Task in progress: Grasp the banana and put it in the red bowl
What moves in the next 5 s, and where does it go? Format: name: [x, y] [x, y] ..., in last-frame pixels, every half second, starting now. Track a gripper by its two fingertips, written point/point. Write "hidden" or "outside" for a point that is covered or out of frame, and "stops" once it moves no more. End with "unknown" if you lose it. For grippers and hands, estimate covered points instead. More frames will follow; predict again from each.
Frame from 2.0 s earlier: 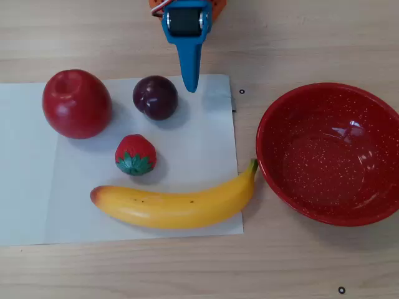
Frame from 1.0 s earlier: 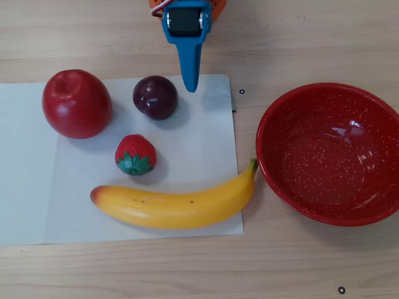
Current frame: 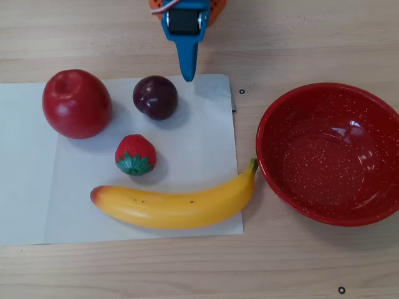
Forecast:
blue robot gripper: [188, 81]/[188, 79] [186, 44]/[186, 44] [178, 63]/[178, 61] [175, 87]/[175, 85] [175, 134]/[175, 128] [177, 205]/[177, 158] [204, 249]/[199, 173] [206, 267]/[201, 181] [209, 280]/[201, 190] [202, 274]/[196, 193] [193, 264]/[190, 195]

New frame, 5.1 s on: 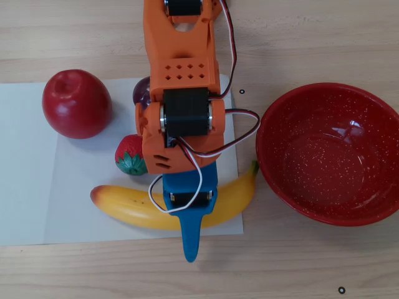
yellow banana: [178, 207] [175, 199] [171, 191] [167, 184] [181, 150] [196, 116] [271, 107] [322, 114] [338, 146] [330, 151] [325, 156]
blue robot gripper: [191, 262]/[189, 195] [184, 247]/[183, 190] [177, 233]/[178, 184] [171, 219]/[173, 179] [190, 185]/[190, 147] [209, 151]/[207, 115] [301, 133]/[279, 100] [365, 125]/[326, 95] [388, 133]/[334, 106] [325, 96]/[310, 89] [266, 43]/[264, 41]

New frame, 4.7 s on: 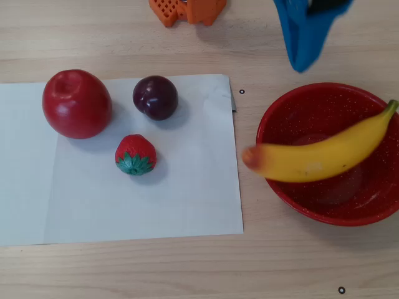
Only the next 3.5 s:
blue robot gripper: [300, 72]/[297, 69] [243, 24]/[242, 23] [210, 52]/[209, 50] [203, 67]/[202, 65] [195, 82]/[195, 80] [189, 93]/[189, 90] stops

